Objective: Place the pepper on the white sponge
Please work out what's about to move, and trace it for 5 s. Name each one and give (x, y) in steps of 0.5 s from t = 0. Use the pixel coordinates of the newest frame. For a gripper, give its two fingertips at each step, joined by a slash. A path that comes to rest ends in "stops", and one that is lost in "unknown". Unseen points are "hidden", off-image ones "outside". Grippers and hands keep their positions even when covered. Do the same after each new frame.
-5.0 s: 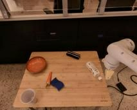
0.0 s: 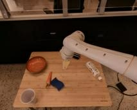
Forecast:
robot's right gripper: (64, 69)/(60, 54) (58, 70)/(55, 55) (54, 71)/(52, 57) (51, 72)/(50, 58) (49, 74)/(48, 61) (48, 77)/(47, 63) (48, 79)/(48, 65) (48, 79)/(48, 66) (49, 80)/(49, 66) (50, 78)/(47, 65) (52, 77)/(44, 66)

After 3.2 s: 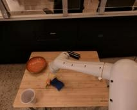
robot's right gripper: (49, 79)/(48, 66) (48, 80)/(49, 66) (49, 80)/(49, 66) (51, 77)/(46, 65) (52, 77)/(42, 68) (53, 76)/(41, 69) (54, 75)/(42, 68) (56, 75)/(43, 71) (56, 77)/(43, 73) (55, 78)/(42, 74) (53, 78)/(41, 74)

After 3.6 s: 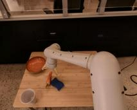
orange carrot-shaped vegetable: (49, 79) (49, 79) (48, 80) (46, 80) (45, 80) (45, 80) (45, 80) (46, 80) (48, 80) (50, 80) (51, 80)
robot's right gripper: (56, 76)/(43, 71) (56, 77)/(43, 73) (55, 78)/(42, 74) (52, 77)/(42, 75) (49, 77)/(46, 76) (50, 77)/(44, 76) (50, 78)/(45, 76) (49, 77)/(47, 76) (51, 77)/(48, 76) (54, 77)/(51, 76) (54, 77)/(51, 76)

